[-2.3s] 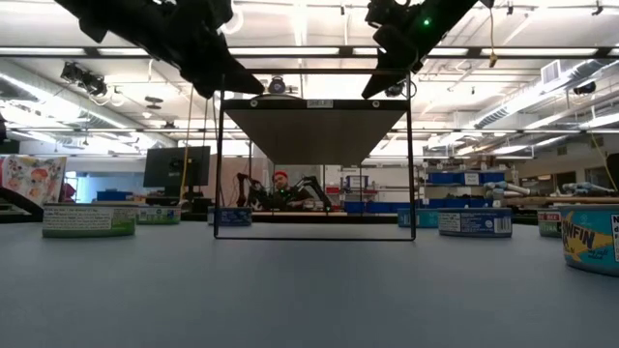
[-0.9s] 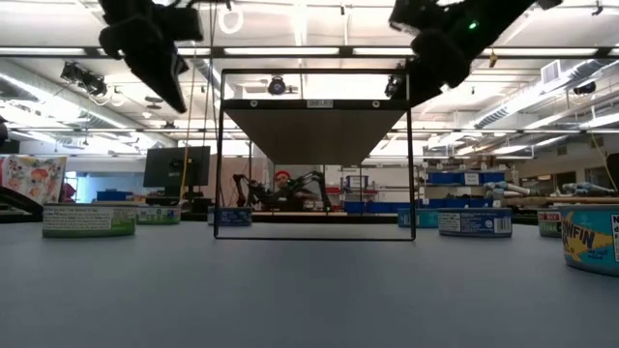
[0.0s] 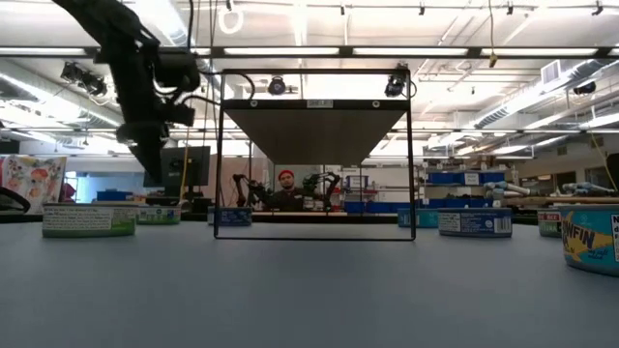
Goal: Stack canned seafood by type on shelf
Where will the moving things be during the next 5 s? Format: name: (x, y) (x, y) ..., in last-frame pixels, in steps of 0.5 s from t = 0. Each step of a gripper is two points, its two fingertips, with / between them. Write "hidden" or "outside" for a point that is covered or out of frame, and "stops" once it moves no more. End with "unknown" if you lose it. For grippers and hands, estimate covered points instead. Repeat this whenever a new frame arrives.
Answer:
green Bumble Bee tuna can: (158, 216) (155, 216) (142, 216) (136, 217) (110, 217) (74, 218) (12, 219) (4, 220) (5, 226) (29, 233) (87, 232)
black metal frame shelf: (315, 154) (315, 154) (319, 154) (334, 154) (339, 153) stops
robot's left gripper: (160, 181)/(160, 181) (159, 206)/(159, 206) (134, 213)/(134, 213) (129, 216)/(129, 216) (98, 208)/(98, 208) (73, 204)/(73, 204) (17, 209)/(17, 209) outside outside outside (135, 226)/(135, 226)

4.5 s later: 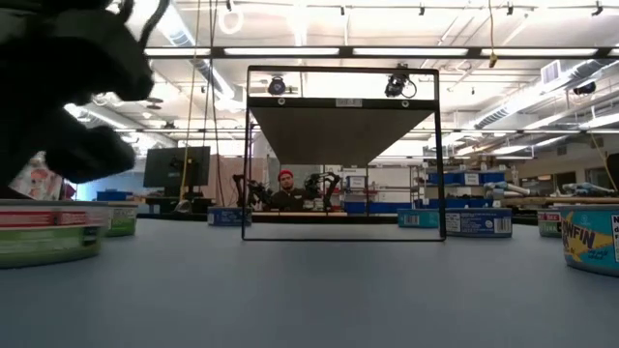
green Bumble Bee tuna can: (29, 233) (87, 232) (144, 231) (183, 231) (194, 230) (202, 229) (204, 229) (209, 229) (214, 229) (221, 218) (243, 206)
robot's left gripper: outside (135, 226)/(135, 226) (111, 130)/(98, 129) (122, 195)/(93, 203) (149, 213)/(136, 218) (149, 198)/(148, 198) (170, 170)/(170, 170) (166, 202)/(141, 210) (176, 220)/(174, 221) (184, 187)/(183, 187) (219, 172)/(219, 172)
robot's right gripper: outside outside outside outside outside outside (357, 44)/(348, 48) (350, 43)/(340, 48) (344, 32)/(336, 39) (344, 29)/(331, 36) (327, 178)/(307, 134)

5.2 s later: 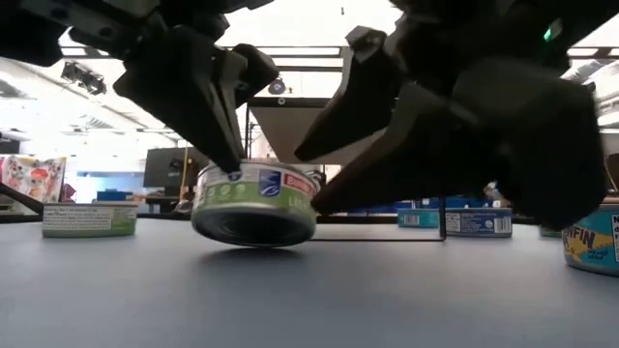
green Bumble Bee tuna can: (255, 203) (262, 186) (256, 190) (241, 224) (241, 226) (241, 226) (241, 226) (235, 220) (237, 207) (234, 206) (229, 231)
robot's left gripper: (235, 164)/(235, 164) (261, 139)/(261, 139) (271, 123)/(271, 123) (272, 102)/(271, 101) (222, 178)/(208, 182) (206, 208)/(189, 215) (202, 221)/(190, 227) (196, 209)/(196, 209) (211, 170)/(210, 170) (211, 152)/(211, 152) (223, 158)/(204, 159)
robot's right gripper: (318, 212)/(300, 160) (293, 203)/(286, 165) (292, 189)/(289, 163) (295, 138)/(296, 128) (295, 139)/(295, 133) (295, 140)/(295, 134) (296, 141)/(296, 135) (301, 148)/(300, 140) stops

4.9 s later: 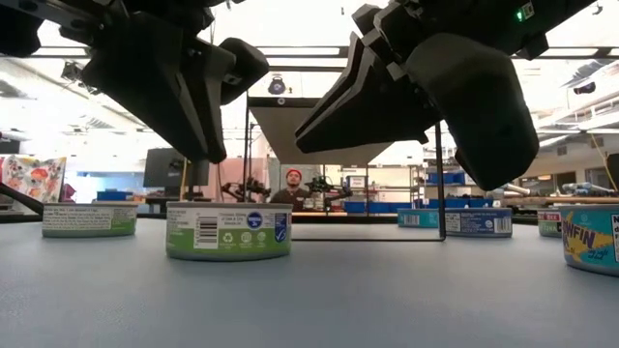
green Bumble Bee tuna can: (229, 231) (229, 231) (229, 231) (238, 229) (244, 221) (253, 202) (260, 206) (259, 233) stops
robot's left gripper: (215, 158)/(201, 158) (211, 169)/(178, 173) (202, 193)/(165, 202) (200, 218)/(178, 228) (213, 200)/(213, 200) (228, 167)/(228, 167) (257, 127)/(256, 127) (262, 105)/(262, 105) (228, 134)/(214, 134) (222, 164)/(190, 169) (210, 183)/(173, 197)
robot's right gripper: (303, 148)/(303, 139) (303, 147)/(302, 139) (303, 148)/(302, 139) (303, 148)/(302, 139) (304, 147)/(303, 138) (310, 146)/(308, 124) (310, 154)/(307, 118) (309, 153)/(308, 115) (309, 157)/(307, 120) stops

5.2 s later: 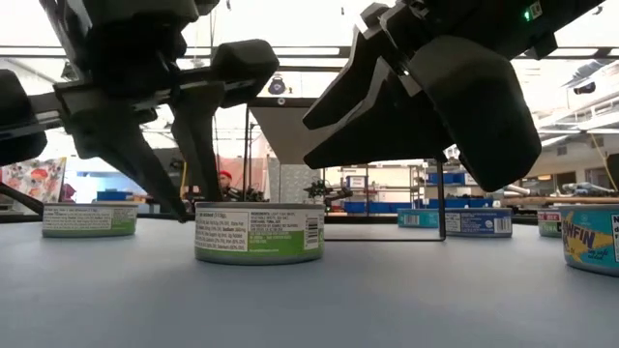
green Bumble Bee tuna can: (259, 233) (270, 214) (289, 200) (297, 192) (289, 197) (280, 210) (270, 222) (266, 227) stops
robot's left gripper: (213, 208)/(185, 221) (216, 201)/(215, 201) (282, 152)/(282, 152) (318, 139)/(318, 139) (337, 121)/(337, 121) (294, 112)/(289, 111) (246, 158)/(232, 160) (230, 163)/(228, 163) (231, 167)/(231, 167) (219, 151)/(213, 151) (242, 197)/(223, 207)
robot's right gripper: (311, 163)/(308, 126) (315, 162)/(312, 123) (343, 193)/(331, 144) (328, 192)/(323, 150) (317, 176)/(317, 152) (316, 170)/(316, 158) (315, 169)/(315, 158) (316, 169)/(315, 158) (316, 170)/(316, 159) (316, 174)/(315, 164) (315, 176)/(314, 165)

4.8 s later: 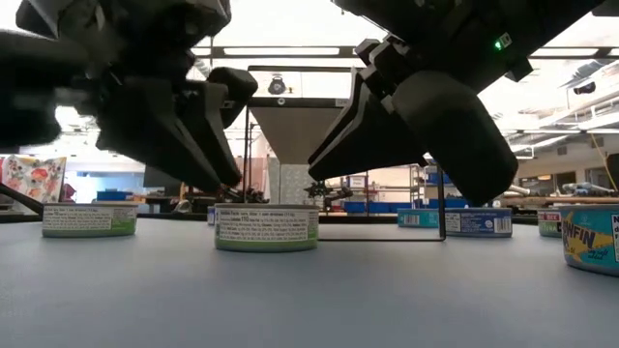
green Bumble Bee tuna can: (266, 227) (267, 227) (270, 205) (270, 213) (269, 220) (269, 228) (281, 220) (294, 212) (310, 203) (334, 193) (340, 185)
robot's left gripper: (234, 181)/(217, 187) (239, 203)/(227, 211) (256, 170)/(256, 170) (291, 139)/(291, 139) (310, 125)/(310, 125) (252, 171)/(244, 172) (260, 212)/(252, 219) (283, 187)/(283, 187) (316, 160)/(316, 160) (340, 134)/(340, 134) (329, 125)/(327, 123)
robot's right gripper: (315, 176)/(314, 165) (315, 176)/(314, 165) (319, 179)/(317, 161) (321, 174)/(320, 136) (305, 182)/(311, 150) (321, 183)/(321, 148) (325, 185)/(324, 151) (327, 186)/(325, 151) (353, 205)/(338, 152) (354, 201)/(338, 154) (348, 174)/(341, 149)

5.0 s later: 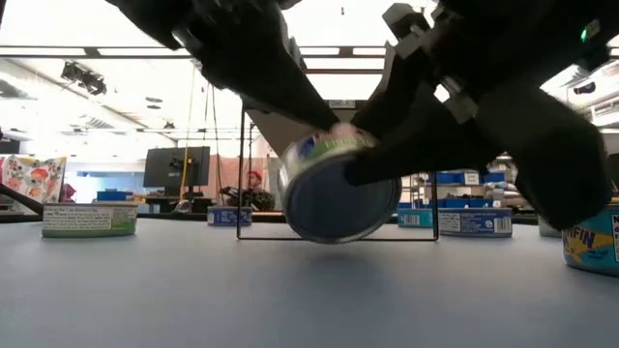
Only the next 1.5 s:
green Bumble Bee tuna can: (340, 185) (340, 123) (340, 60) (339, 23)
robot's left gripper: (329, 125)/(327, 123) (262, 6)/outside outside outside
robot's right gripper: (348, 174)/(341, 149) (342, 80)/(338, 65) outside (346, 57)/(344, 43)

